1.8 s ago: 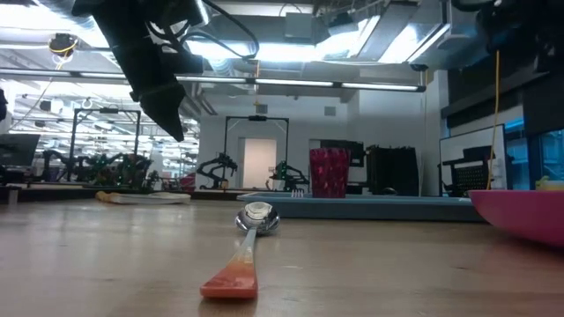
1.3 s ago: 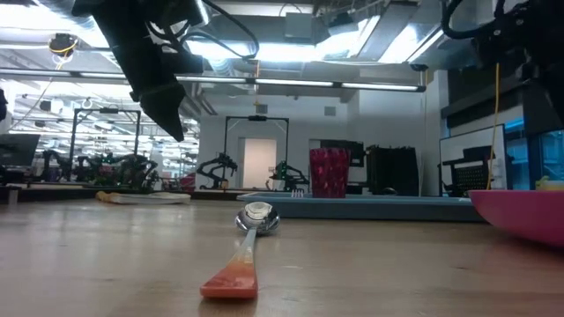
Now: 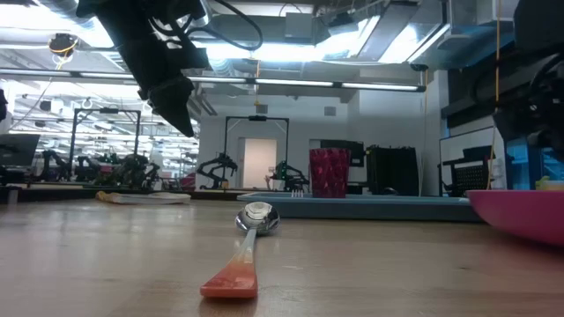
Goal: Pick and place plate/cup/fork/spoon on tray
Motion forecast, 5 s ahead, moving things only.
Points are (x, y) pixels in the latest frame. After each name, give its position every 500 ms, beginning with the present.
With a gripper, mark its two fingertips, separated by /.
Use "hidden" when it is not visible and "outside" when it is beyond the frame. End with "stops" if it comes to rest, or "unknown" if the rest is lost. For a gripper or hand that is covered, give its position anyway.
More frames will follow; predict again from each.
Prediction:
pink plate: (543, 217) (520, 169) (419, 114) (438, 157) (440, 181) (447, 195) stops
robot's right gripper: outside (522, 139)/(521, 139) (430, 74)/(431, 74) (431, 130)/(431, 130) (442, 155)/(444, 152) (435, 134)/(437, 132) (517, 145)/(518, 140) (534, 188)/(536, 186) (524, 194)/(524, 194) (526, 196)/(526, 196) (527, 199)/(527, 199)

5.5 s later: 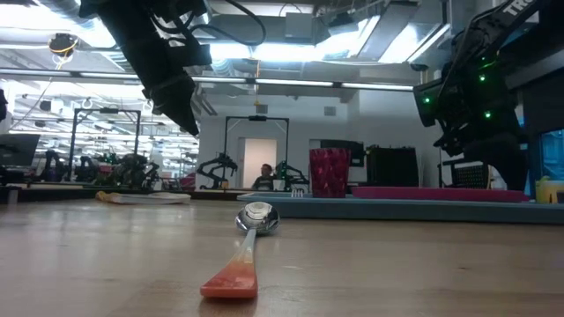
pink plate: (439, 195) (431, 195) (425, 195) stops
robot's right gripper: (527, 203)/(527, 203) (524, 205)/(524, 205) (537, 196)/(537, 196) (516, 154)/(517, 154) (425, 46)/(424, 47) (420, 32)/(418, 33) (464, 67)/(462, 68) (450, 94)/(449, 95) (465, 61)/(464, 62) (471, 65)/(470, 66) (471, 65)/(470, 66)

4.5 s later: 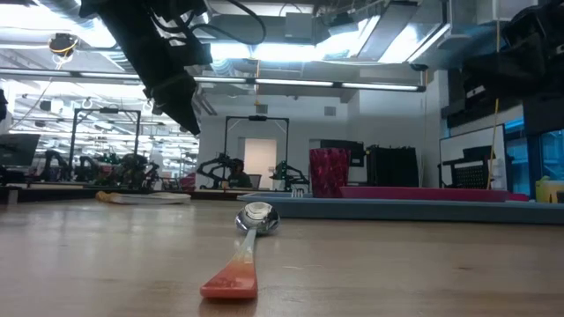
metal spoon with orange handle: (246, 249) (246, 249) (246, 249) (246, 249) (246, 249) (246, 249) (246, 249) (246, 249) (255, 229) (270, 195) (281, 169)
robot's left gripper: (197, 131)/(199, 134) (197, 131)/(199, 133) (228, 113)/(232, 112) (280, 2)/outside outside outside (337, 98)/(356, 85) (247, 180)/(267, 174) (242, 228)/(262, 224) (227, 254)/(235, 253) (325, 131)/(326, 131)

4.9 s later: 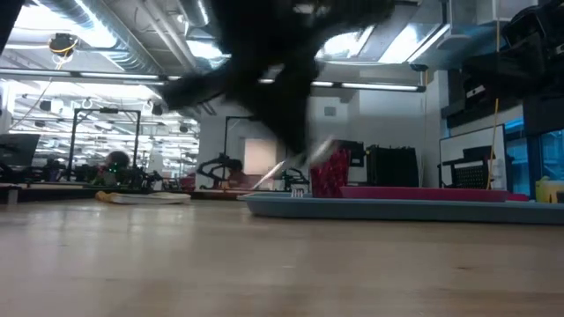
metal spoon with orange handle: (282, 167) (276, 177) (271, 187) (275, 197) stops
robot's left gripper: (297, 167)/(298, 167) (305, 142)/(306, 142) (274, 182)/(274, 182) (281, 198)/(282, 198) (275, 198)/(282, 198) (322, 116)/(329, 113) (278, 31)/(281, 26) (208, 59)/(205, 50) (153, 110)/(148, 105) (158, 107)/(154, 102) (158, 107)/(154, 103)

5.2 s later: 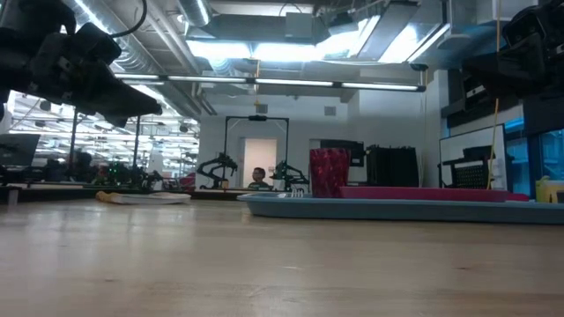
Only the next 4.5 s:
robot's left gripper: (159, 107)/(156, 103) (154, 41)/(151, 35) (152, 70)/(149, 65) stops

